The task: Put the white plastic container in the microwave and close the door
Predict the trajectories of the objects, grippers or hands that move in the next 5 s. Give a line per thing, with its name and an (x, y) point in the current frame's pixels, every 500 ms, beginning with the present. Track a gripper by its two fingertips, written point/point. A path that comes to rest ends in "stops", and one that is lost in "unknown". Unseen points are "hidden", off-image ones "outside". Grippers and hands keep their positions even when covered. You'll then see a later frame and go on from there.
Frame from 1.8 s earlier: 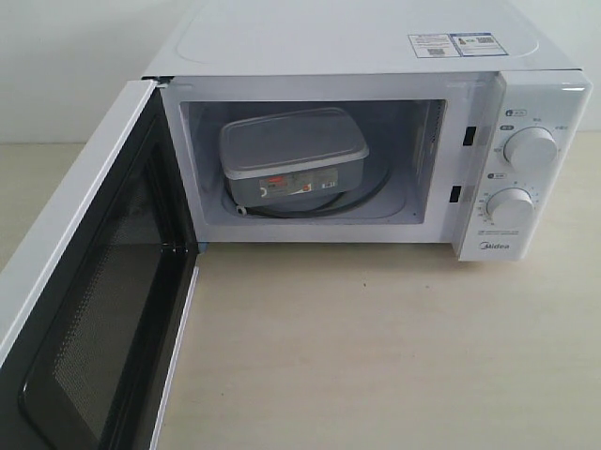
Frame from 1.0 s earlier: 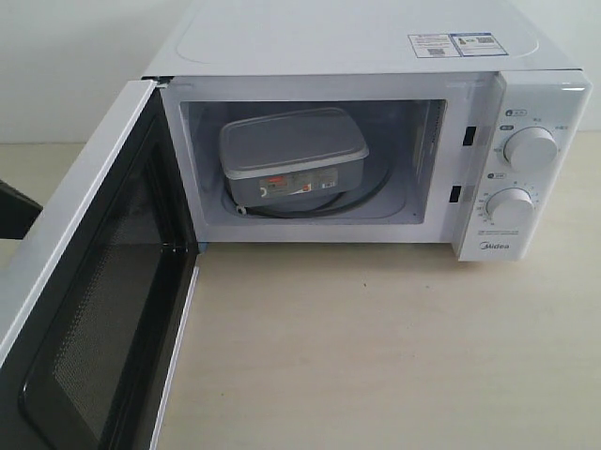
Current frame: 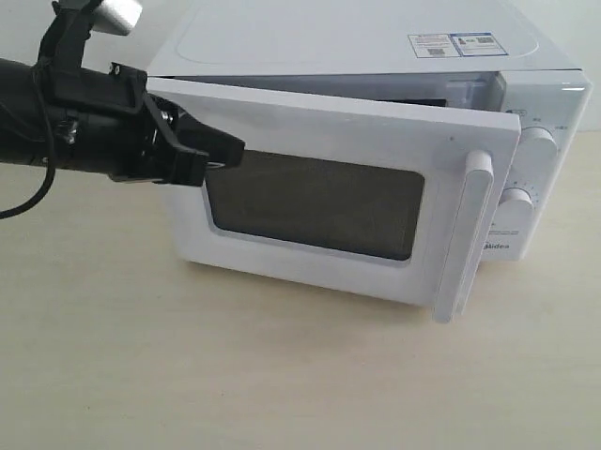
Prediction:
white microwave door: (331, 198) (327, 192) (323, 186) stops
robot's left gripper: (210, 139)/(212, 140) (217, 138)/(220, 139) (154, 97)/(157, 99) outside outside outside outside outside outside stops
robot's right gripper: outside outside outside outside outside outside outside outside outside (597, 75)/(597, 75) (463, 108)/(464, 108)

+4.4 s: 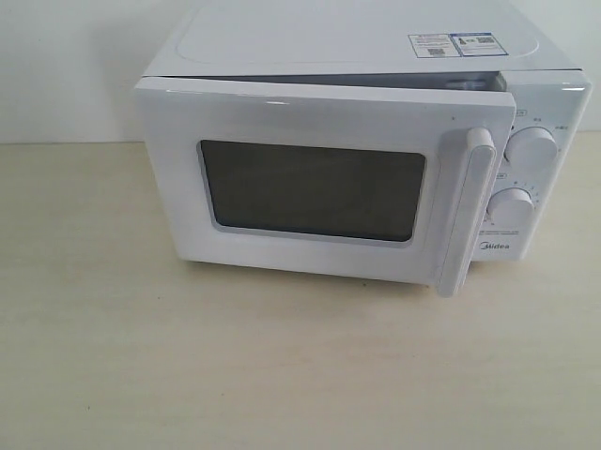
white microwave door: (322, 185) (322, 185) (322, 185) (322, 185) (322, 185) (322, 185) (321, 179) (321, 176) (320, 174) stops
robot's right gripper: outside (496, 100)/(497, 100) (401, 146)/(401, 146) (394, 132)/(394, 132) (408, 129)/(408, 129) (427, 127)/(428, 127) (416, 124)/(416, 124) (417, 116)/(417, 116) (418, 114)/(418, 114) (430, 97)/(430, 97) (425, 103)/(425, 103)

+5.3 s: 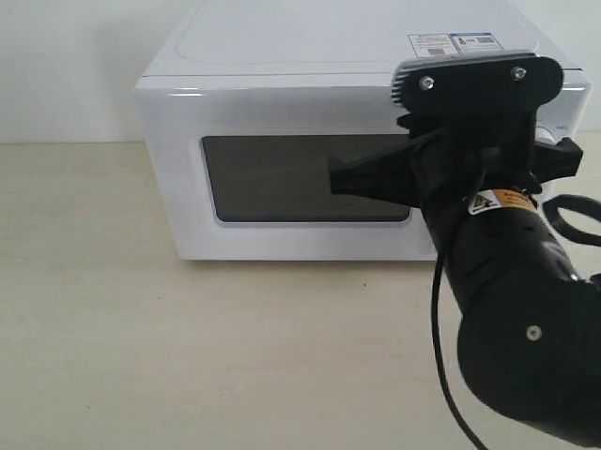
robot's right gripper: (420, 111)/(421, 111) (476, 108)/(476, 108) (480, 114)/(481, 114) stops

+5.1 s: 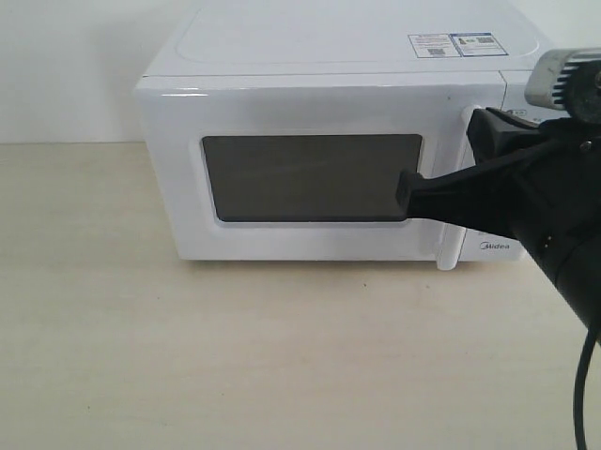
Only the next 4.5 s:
robot's right gripper: (480, 115)/(480, 115) outside outside outside outside outside outside stops

